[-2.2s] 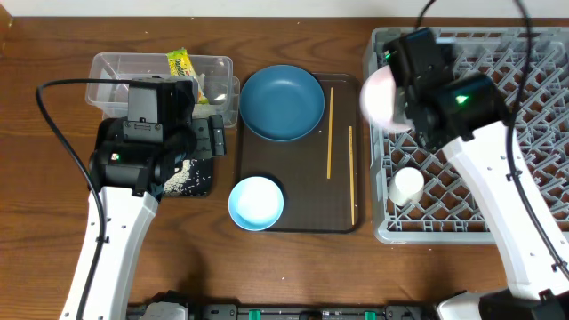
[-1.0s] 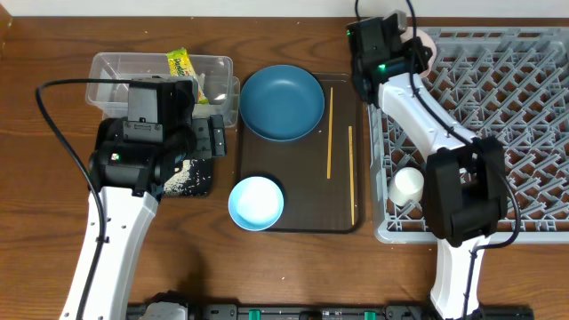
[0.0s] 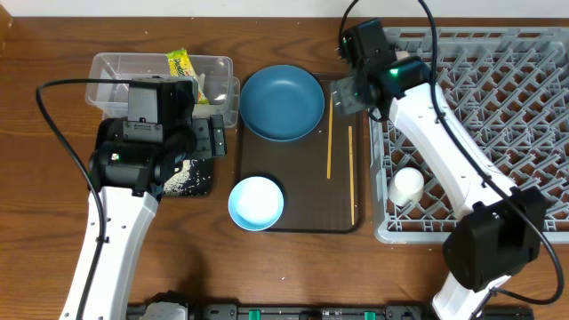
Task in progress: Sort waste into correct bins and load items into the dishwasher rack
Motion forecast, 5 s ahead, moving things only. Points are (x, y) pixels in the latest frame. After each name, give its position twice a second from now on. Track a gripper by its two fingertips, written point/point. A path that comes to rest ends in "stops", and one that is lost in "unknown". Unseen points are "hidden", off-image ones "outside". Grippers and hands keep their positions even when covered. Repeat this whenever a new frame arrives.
light blue bowl: (256, 204) (256, 204) (259, 202) (269, 195) hidden (438, 110) (429, 114) hidden hidden hidden (410, 145)
robot's right gripper: (334, 99)/(368, 89) (268, 170)/(292, 165) (275, 189)/(289, 187) (311, 183)/(311, 183) (454, 100)/(454, 100) (457, 104)/(457, 104) (436, 114)/(438, 113) (395, 134)/(417, 124) (361, 102)/(392, 95) (311, 109)/(334, 107) (316, 119)/(322, 119)

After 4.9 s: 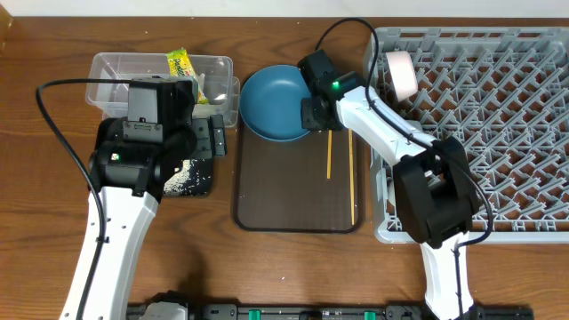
dark blue plate: (282, 102) (286, 116) (364, 91) (491, 40) hidden (529, 84) (525, 86) (530, 87) hidden hidden (538, 62)
robot's right gripper: (314, 120)/(323, 120) (320, 121)/(320, 121) (421, 50)/(421, 50) outside outside outside outside outside outside outside (564, 27)/(564, 27)

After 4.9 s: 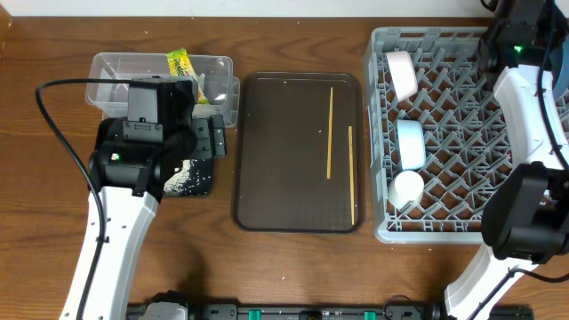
dark blue plate: (542, 62) (520, 62) (514, 64) stops
wooden chopstick: (330, 133) (330, 133) (330, 133) (330, 133) (330, 133) (330, 133) (330, 133) (330, 133) (332, 134) (331, 137) (334, 112)
robot's right gripper: (567, 28)/(567, 28) (527, 32)/(539, 21) (510, 40)/(553, 8) (458, 20)/outside (348, 76)/(390, 56) (317, 109)/(341, 107) (319, 132)/(338, 132) (321, 154)/(332, 154) (332, 156)/(332, 156) (333, 157)/(333, 157) (329, 138)/(329, 138)

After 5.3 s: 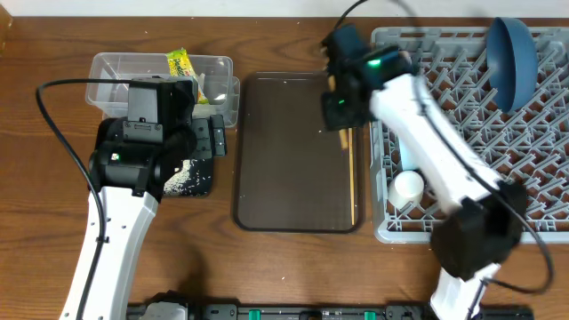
dark blue plate: (512, 64) (512, 64) (512, 64) (512, 64) (512, 64) (512, 64) (512, 64) (468, 97) stops
wooden chopstick: (335, 98) (409, 92) (482, 87) (463, 121) (460, 128) stops
robot's right gripper: (344, 118)/(344, 118) (455, 100)/(456, 100) (485, 116)/(486, 116) (450, 118)/(483, 114) (344, 104)/(364, 99) (328, 147)/(347, 144) (346, 154)/(364, 153) (345, 154)/(360, 153) (344, 148)/(357, 146) (339, 150)/(350, 149) (343, 153)/(343, 153)

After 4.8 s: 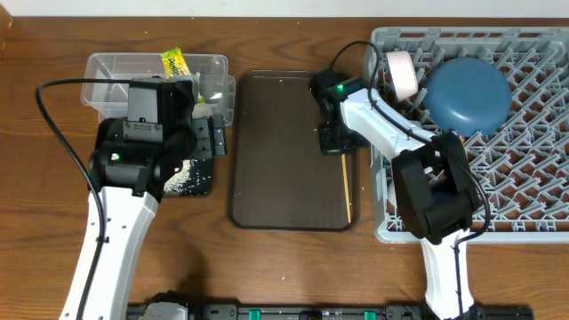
wooden chopstick: (345, 173) (348, 156) (424, 103) (444, 111) (451, 120) (437, 137) (433, 145) stops
robot's right gripper: (343, 151)/(343, 151) (346, 122)/(346, 122) (422, 78)/(422, 78) (426, 87)/(426, 87) (453, 88)/(453, 88) (437, 94)/(459, 90) (425, 103)/(449, 100) (456, 100)/(523, 94) (495, 153)/outside (460, 137)/(526, 137) (423, 170)/(475, 168)

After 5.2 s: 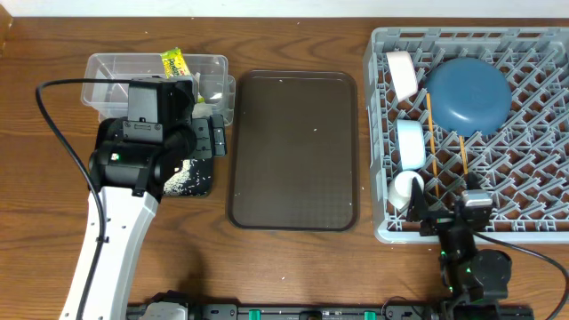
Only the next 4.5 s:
robot's left gripper: (176, 131)/(220, 128) (176, 131)/(220, 128) (176, 131)/(220, 128) (175, 132)/(219, 129) (159, 142)/(206, 146) (163, 173)/(207, 175) (164, 183)/(205, 181) stops

